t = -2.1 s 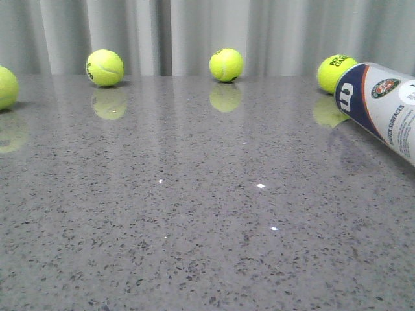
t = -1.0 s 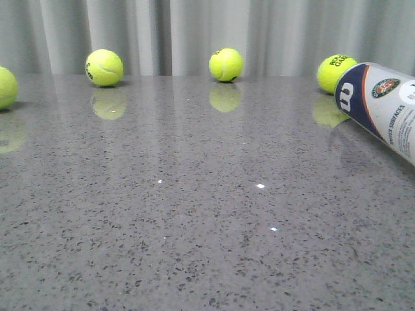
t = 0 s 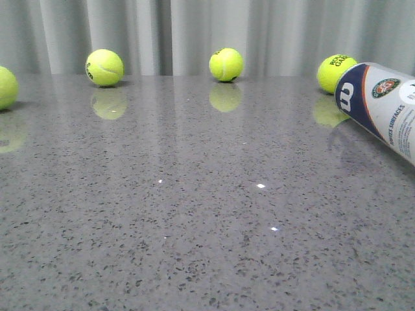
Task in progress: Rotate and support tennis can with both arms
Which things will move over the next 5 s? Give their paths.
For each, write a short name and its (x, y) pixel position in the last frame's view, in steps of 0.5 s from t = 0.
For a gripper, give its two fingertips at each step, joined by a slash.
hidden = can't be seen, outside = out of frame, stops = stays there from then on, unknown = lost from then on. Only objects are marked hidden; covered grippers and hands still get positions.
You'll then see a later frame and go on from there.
white and blue tennis can: (398, 110) (399, 110) (399, 110) (390, 98) (365, 68) (294, 73) (266, 103) (261, 111) (259, 111) (258, 110) (257, 108)
robot's right gripper: outside outside outside outside (383, 87)/outside (295, 101)/(304, 86) (289, 143)/(282, 121) (284, 149)/(277, 127) (283, 154)/(275, 126) (289, 110)/(287, 84) (316, 63)/(316, 63)

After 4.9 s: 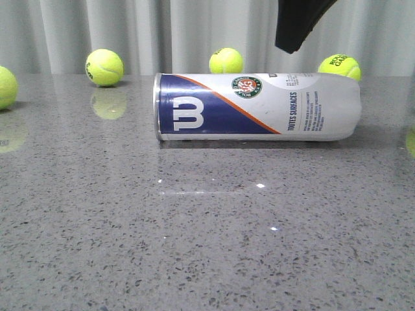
robot's left gripper: outside outside outside outside outside outside outside outside outside (79, 89)/(107, 41) (166, 93)/(193, 49)
robot's right gripper: (314, 68)/(315, 67) (369, 36)/(369, 36) outside outside outside outside stops

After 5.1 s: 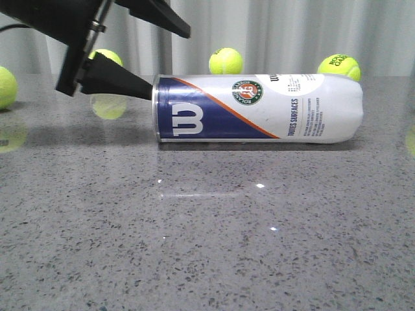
white and blue tennis can: (257, 108) (257, 108) (264, 102) (267, 86) (236, 47) (187, 5) (151, 6) (152, 28) (146, 36) (143, 41) (157, 38)
robot's left gripper: (179, 97)/(205, 54) (217, 113)/(240, 69) (227, 95)/(238, 71) (243, 55)/(245, 51) outside outside outside outside outside outside outside

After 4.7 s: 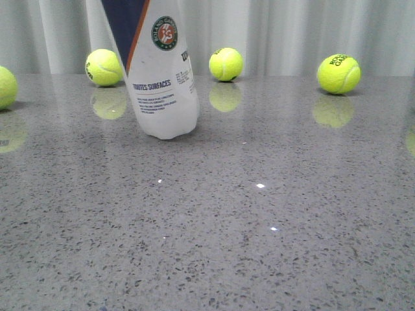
white and blue tennis can: (147, 40) (165, 38) (175, 37) (172, 38) stops

